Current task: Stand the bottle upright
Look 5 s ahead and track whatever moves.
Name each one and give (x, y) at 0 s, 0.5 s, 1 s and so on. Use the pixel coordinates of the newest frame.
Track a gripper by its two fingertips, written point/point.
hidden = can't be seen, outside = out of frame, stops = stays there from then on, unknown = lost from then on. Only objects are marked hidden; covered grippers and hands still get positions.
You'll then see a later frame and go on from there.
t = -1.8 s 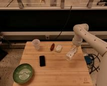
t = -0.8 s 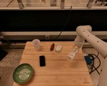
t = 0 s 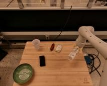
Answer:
clear plastic bottle with white cap: (74, 53) (75, 53) (76, 53) (76, 53) (77, 53) (77, 53) (77, 52) (77, 51) (77, 50) (77, 49) (77, 48)
robot's right gripper: (76, 52)/(75, 51) (76, 51)/(76, 51) (77, 51)/(76, 51) (77, 51)/(77, 51) (78, 51)/(77, 51) (78, 51)/(77, 51) (77, 50)/(77, 50) (78, 49)/(77, 48) (79, 47)/(78, 47) (79, 46)/(79, 46) (79, 45)/(79, 45)

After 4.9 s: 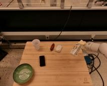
clear plastic bottle with white cap: (77, 48) (77, 48) (77, 48) (78, 48) (79, 48) (80, 48) (80, 47) (80, 47) (80, 47) (79, 47) (78, 46)
robot's right gripper: (79, 45)/(79, 45) (80, 45)/(80, 44) (80, 46)/(80, 45) (81, 46)/(81, 45) (82, 46)/(82, 45) (84, 46)/(83, 45) (85, 45)/(84, 45) (84, 45)/(84, 44) (83, 44)/(83, 44) (82, 44)/(82, 44) (81, 44)/(80, 44)

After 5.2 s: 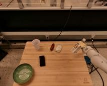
clear plastic bottle with white cap: (78, 46) (77, 45) (76, 44) (75, 44) (75, 44) (75, 45) (75, 45) (74, 45) (73, 46) (72, 46) (71, 47)
robot's right gripper: (81, 44)/(80, 44) (80, 43)/(79, 43) (78, 42)/(78, 41) (78, 42)/(77, 41) (77, 42)/(76, 42) (77, 42)/(76, 42) (76, 43)/(76, 43) (75, 43)/(74, 43) (74, 44)/(73, 43) (73, 44)/(72, 44) (72, 44)/(72, 44)

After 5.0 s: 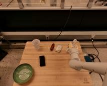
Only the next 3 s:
robot's right gripper: (72, 44)/(72, 44) (72, 44)/(71, 44) (72, 44)/(71, 44) (72, 44)/(71, 44) (72, 45)/(71, 45) (72, 45)/(71, 45) (75, 45)/(67, 45)

